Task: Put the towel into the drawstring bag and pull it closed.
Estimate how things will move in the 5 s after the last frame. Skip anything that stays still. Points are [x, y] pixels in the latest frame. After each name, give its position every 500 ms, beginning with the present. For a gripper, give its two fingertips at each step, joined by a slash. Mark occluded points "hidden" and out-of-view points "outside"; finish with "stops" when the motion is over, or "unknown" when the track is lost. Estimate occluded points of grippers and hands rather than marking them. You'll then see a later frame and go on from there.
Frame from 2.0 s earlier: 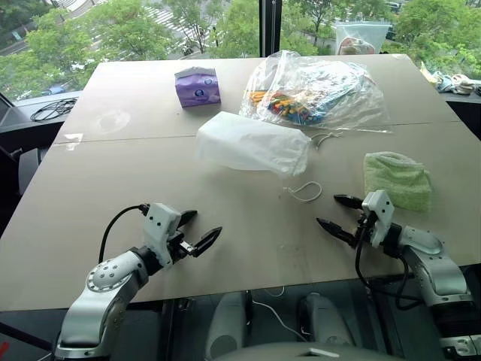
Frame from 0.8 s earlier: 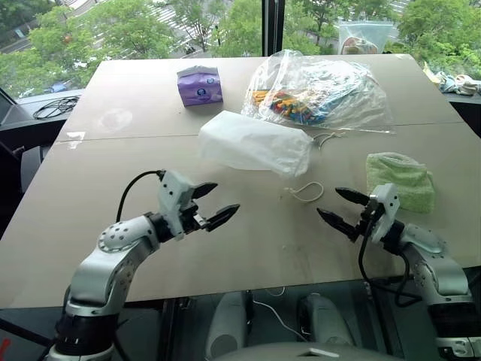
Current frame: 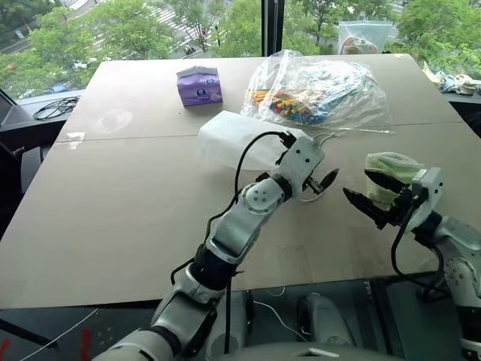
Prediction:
white drawstring bag: [254, 144] [242, 134] [236, 131] [232, 129] [229, 129] [227, 130] [229, 132] [225, 134] [217, 135] [234, 134] [242, 135]
green towel: [398, 181] [398, 181] [398, 181] [398, 181] [398, 181] [398, 180] [398, 179] [393, 185] [385, 188] [292, 174] [273, 171]
left gripper: [304, 149]/[339, 168] [274, 130]/[308, 141] [251, 127]/[285, 140] [248, 134]/[262, 138] [247, 130]/[254, 132] [247, 126]/[252, 129] [247, 126]/[252, 128] [243, 127]/[248, 130] [228, 126]/[233, 128] [238, 123]/[242, 126] [247, 123]/[250, 126]
right gripper: [365, 170]/[343, 188] [366, 172]/[347, 193] [362, 172]/[345, 194] [359, 170]/[342, 193] [368, 169]/[346, 188] [399, 160]/[372, 177] [403, 165]/[385, 175] [392, 178]/[384, 183] [381, 186]/[377, 189] [290, 170]/[288, 172] [270, 167]/[268, 169]

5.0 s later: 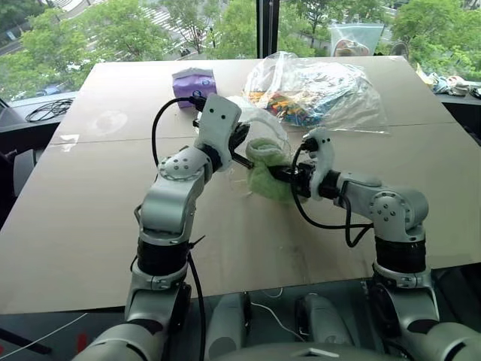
white drawstring bag: [242, 135] [229, 111] [217, 106] [223, 98] [229, 90] [228, 91] [246, 87] [269, 102] [232, 154] stops
green towel: [273, 171] [283, 148] [281, 148] [283, 148] [285, 149] [282, 147] [286, 139] [299, 138] [275, 162] stops
left gripper: [247, 123]/[250, 126] [258, 134]/[260, 136] [266, 142]/[269, 145] [274, 146]/[277, 149] [282, 150]/[285, 153] [292, 152]/[295, 154] [298, 135]/[301, 138] [309, 144]/[310, 147] [277, 130]/[278, 133] [268, 136]/[269, 139] [271, 138]/[272, 141]
right gripper: [270, 167]/[268, 169] [283, 136]/[281, 139] [281, 137]/[279, 140] [282, 138]/[280, 141] [284, 140]/[282, 143] [287, 135]/[285, 138] [295, 124]/[286, 134] [309, 123]/[297, 134] [277, 125]/[279, 139] [289, 161]/[286, 163] [290, 162]/[270, 187]

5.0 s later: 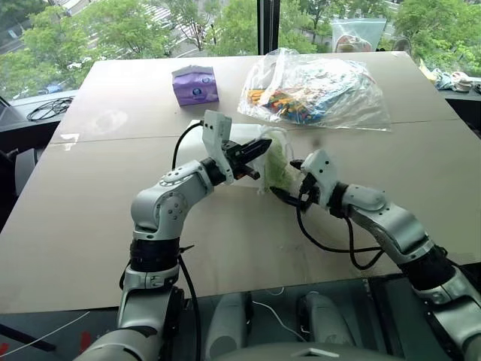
white drawstring bag: [235, 154] [233, 154] [231, 155] [241, 160] [264, 161] [274, 157] [275, 145] [277, 144] [275, 144] [275, 144] [281, 147]
green towel: [274, 162] [265, 163] [257, 163] [256, 164] [267, 164] [275, 156] [280, 143] [280, 142] [278, 142] [278, 143] [283, 149]
left gripper: [271, 138]/[272, 141] [277, 145]/[278, 148] [283, 152]/[285, 155] [289, 157]/[291, 160] [292, 159]/[293, 162] [274, 145]/[276, 147] [263, 117]/[265, 120] [260, 113]/[262, 116] [259, 113]/[261, 115] [258, 113]/[262, 117] [257, 125]/[268, 137]
right gripper: [290, 162]/[270, 187] [279, 163]/[266, 180] [269, 164]/[262, 173] [262, 169]/[259, 173] [269, 166]/[265, 173] [286, 155]/[274, 168] [331, 147]/[314, 159] [331, 165]/[311, 180] [310, 165]/[289, 181] [313, 163]/[310, 166] [347, 107]/[345, 110]

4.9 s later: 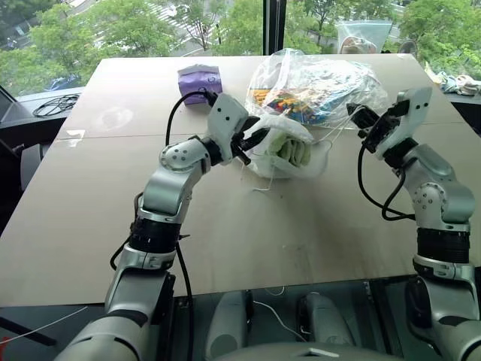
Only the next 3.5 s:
white drawstring bag: [283, 146] [274, 150] [273, 151] [272, 152] [273, 146] [265, 136] stops
green towel: [284, 147] [278, 155] [277, 155] [276, 156] [277, 148] [272, 142] [273, 147] [271, 149]
left gripper: [260, 117]/[271, 128] [244, 156]/[259, 176] [246, 179]/[260, 199] [253, 189]/[263, 201] [211, 172]/[216, 177] [130, 160]/[135, 162] [122, 164]/[132, 166] [176, 155]/[205, 159]
right gripper: [349, 104]/[346, 106] [341, 121]/[339, 123] [341, 121]/[338, 123] [340, 121]/[338, 123] [363, 111]/[360, 114] [397, 120]/[393, 122] [406, 145]/[401, 148] [328, 173]/[319, 182]

